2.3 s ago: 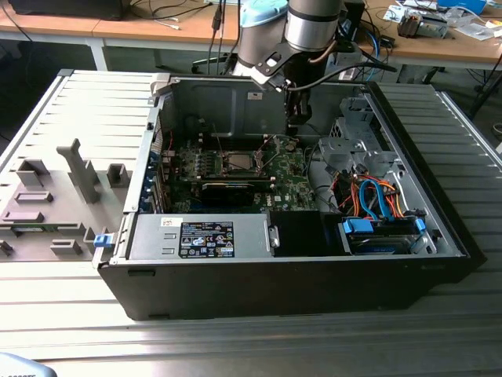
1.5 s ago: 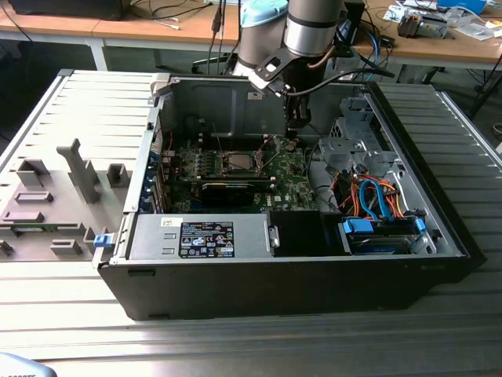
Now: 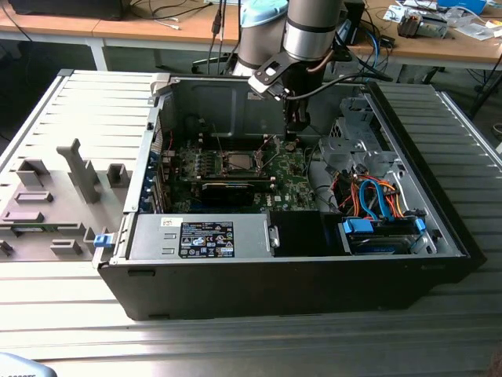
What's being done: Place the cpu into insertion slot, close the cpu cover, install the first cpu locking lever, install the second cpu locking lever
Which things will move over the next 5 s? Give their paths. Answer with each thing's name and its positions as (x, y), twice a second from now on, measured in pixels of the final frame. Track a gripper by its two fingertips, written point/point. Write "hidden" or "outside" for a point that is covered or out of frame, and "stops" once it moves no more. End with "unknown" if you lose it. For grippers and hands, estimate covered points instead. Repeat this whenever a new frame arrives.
metal CPU cover frame: (268, 152) (268, 152) (268, 152) (268, 152) (268, 152) (267, 151) (265, 151) (264, 150) (262, 149) (256, 152) (243, 160)
gripper: (289, 142)/(289, 141) (289, 142)/(289, 142) (289, 143)/(289, 142) (288, 143)/(288, 143) (286, 143)/(286, 143) (284, 143)/(283, 143) (280, 143)/(280, 143) (277, 143)/(277, 143) (273, 143)/(273, 143) (269, 143)/(269, 142) (266, 143)/(266, 142)

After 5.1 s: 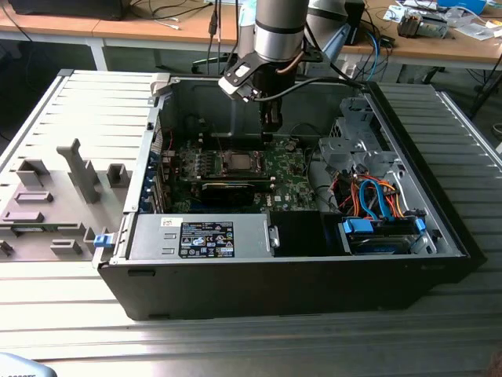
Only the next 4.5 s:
gripper: (265, 143)/(265, 142) (263, 143)/(263, 142) (260, 143)/(260, 142) (256, 143)/(256, 142) (253, 143)/(253, 143) (252, 144)/(252, 143) (252, 144)/(252, 144) (251, 145)/(251, 145) (248, 149)/(248, 148) (248, 149)/(248, 149)

